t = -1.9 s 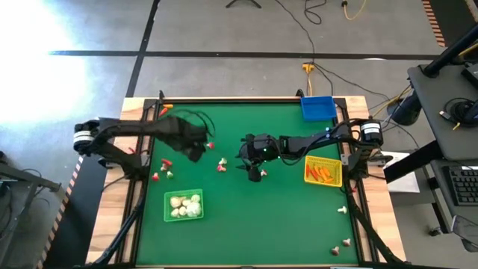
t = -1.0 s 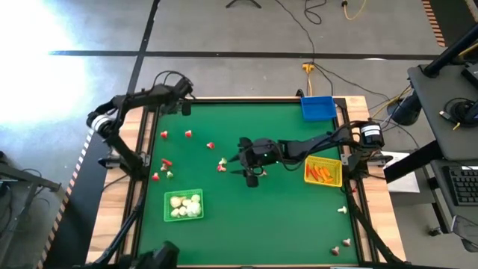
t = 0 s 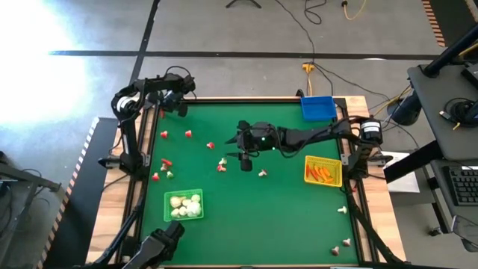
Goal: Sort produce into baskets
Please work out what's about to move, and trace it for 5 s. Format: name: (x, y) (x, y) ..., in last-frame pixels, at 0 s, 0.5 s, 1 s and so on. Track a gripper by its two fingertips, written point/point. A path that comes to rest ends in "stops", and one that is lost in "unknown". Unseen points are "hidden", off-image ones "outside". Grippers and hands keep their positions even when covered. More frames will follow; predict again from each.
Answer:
orange toy carrot: hidden hidden (168, 106) (168, 107) (179, 122) (180, 123) (180, 123) hidden hidden hidden (185, 122)
red-orange toy carrot: (163, 113) (165, 113) (167, 113) (167, 113) (165, 118) (166, 117) (167, 118) hidden (184, 127) stops
robot's left gripper: (163, 110)/(163, 110) (164, 111)/(164, 111) (166, 105)/(166, 105) (169, 105)/(169, 105) (178, 117)/(178, 117) (164, 113)/(164, 113) (164, 117)/(164, 117) (177, 124)/(177, 124) (184, 126)/(185, 127) (185, 119)/(189, 124) (184, 121)/(187, 127)

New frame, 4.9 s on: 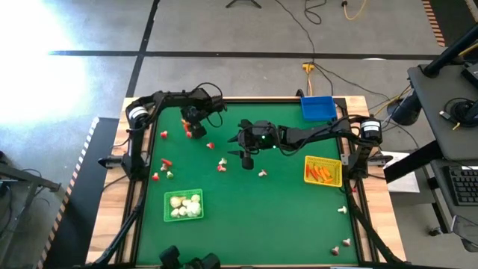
orange toy carrot: (185, 122) (185, 122) (185, 122) (185, 122) hidden hidden hidden (248, 159) (248, 159) (248, 160) hidden
robot's left gripper: (185, 120)/(188, 126) (184, 118)/(186, 125) (184, 117)/(184, 123) (187, 124)/(187, 125) (226, 126)/(226, 127) (251, 135)/(251, 135) (252, 152)/(252, 153) (247, 157)/(246, 163) (234, 164)/(233, 168) (227, 163)/(227, 166) (222, 160)/(221, 164)
robot's right gripper: (228, 150)/(228, 141) (228, 150)/(228, 141) (228, 149)/(229, 141) (228, 149)/(229, 141) (233, 150)/(233, 141) (259, 161)/(262, 154) (264, 165)/(268, 158) (262, 163)/(266, 156) (252, 166)/(254, 158) (246, 163)/(247, 155) (249, 160)/(249, 158)

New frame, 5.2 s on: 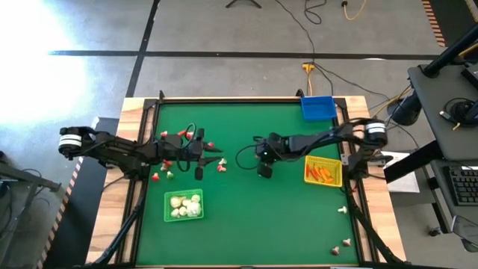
red-orange toy carrot: (181, 133) (181, 133) (181, 133) (181, 133) hidden hidden hidden hidden hidden (223, 126) (242, 146)
robot's left gripper: (223, 153)/(223, 157) (223, 144)/(223, 148) (226, 149)/(226, 153) (219, 138)/(220, 142) (192, 126)/(195, 129) (181, 130)/(183, 133) (178, 132)/(182, 136) (181, 134)/(182, 136) (183, 126)/(183, 127) (225, 129)/(226, 129) (242, 151)/(242, 151)
robot's right gripper: (259, 157)/(259, 157) (316, 165)/(316, 165) (316, 175)/(317, 175) (312, 174)/(319, 172) (284, 156)/(290, 150) (274, 167)/(279, 159) (269, 166)/(274, 159) (269, 164)/(273, 157) (268, 162)/(273, 155) (258, 159)/(262, 152) (259, 160)/(263, 152)

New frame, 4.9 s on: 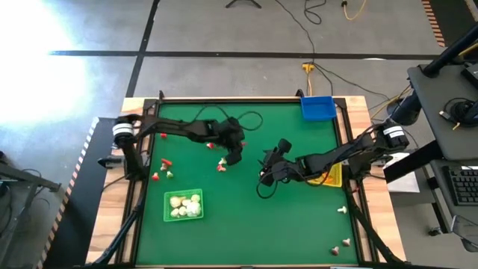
red-orange toy carrot: (241, 145) (245, 152) (244, 152) (244, 152) (243, 152) hidden hidden hidden hidden (317, 173) (317, 173)
robot's left gripper: (241, 147)/(241, 147) (242, 152)/(243, 156) (236, 161)/(236, 166) (223, 168)/(222, 173) (221, 168)/(220, 174) (221, 165)/(221, 170) (223, 153)/(224, 159) (224, 152)/(225, 157) (221, 153)/(221, 159) (208, 159)/(209, 165) (179, 155)/(184, 159)
robot's right gripper: (258, 159)/(262, 152) (258, 162)/(262, 154) (248, 160)/(250, 152) (241, 156)/(242, 148) (242, 155)/(243, 152) (265, 149)/(265, 149) (311, 167)/(312, 167) (314, 169)/(319, 166) (301, 160)/(310, 155) (247, 158)/(251, 149) (234, 161)/(236, 152)

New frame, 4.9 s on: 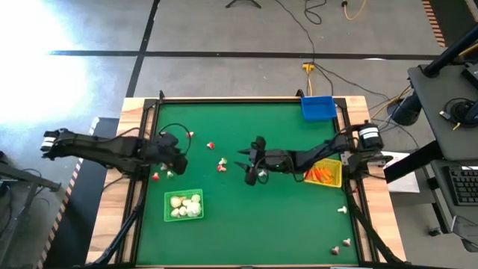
red-orange toy carrot: hidden hidden hidden (164, 160) (165, 162) (203, 150) (227, 143) (231, 146) (234, 148) stops
robot's left gripper: (182, 151)/(186, 154) (172, 158)/(177, 163) (166, 159)/(170, 165) (164, 158)/(167, 165) (167, 161)/(168, 163) (203, 149)/(203, 149) (234, 146)/(235, 146) (239, 147)/(241, 151) (229, 144)/(230, 149) (216, 147)/(217, 153) (215, 149)/(216, 155)
robot's right gripper: (235, 161)/(238, 152) (233, 161)/(236, 151) (234, 162)/(236, 153) (234, 162)/(237, 153) (234, 162)/(237, 153) (234, 162)/(237, 153) (241, 157)/(244, 148) (246, 154)/(249, 146) (247, 157)/(250, 148) (237, 155)/(238, 146) (235, 148)/(236, 141)

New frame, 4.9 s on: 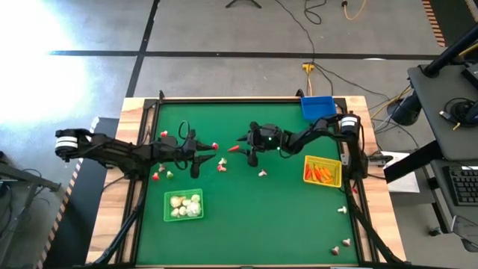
red-orange toy carrot: (234, 149) (232, 149) (231, 150) (248, 156) hidden hidden hidden hidden hidden hidden (321, 175)
robot's right gripper: (235, 148)/(236, 140) (231, 152)/(231, 146) (230, 151)/(230, 148) (240, 153)/(240, 151) (285, 172)/(285, 170) (317, 181)/(318, 180) (317, 170)/(319, 169) (313, 170)/(318, 167) (305, 161)/(314, 156) (271, 168)/(276, 160) (262, 175)/(266, 165)

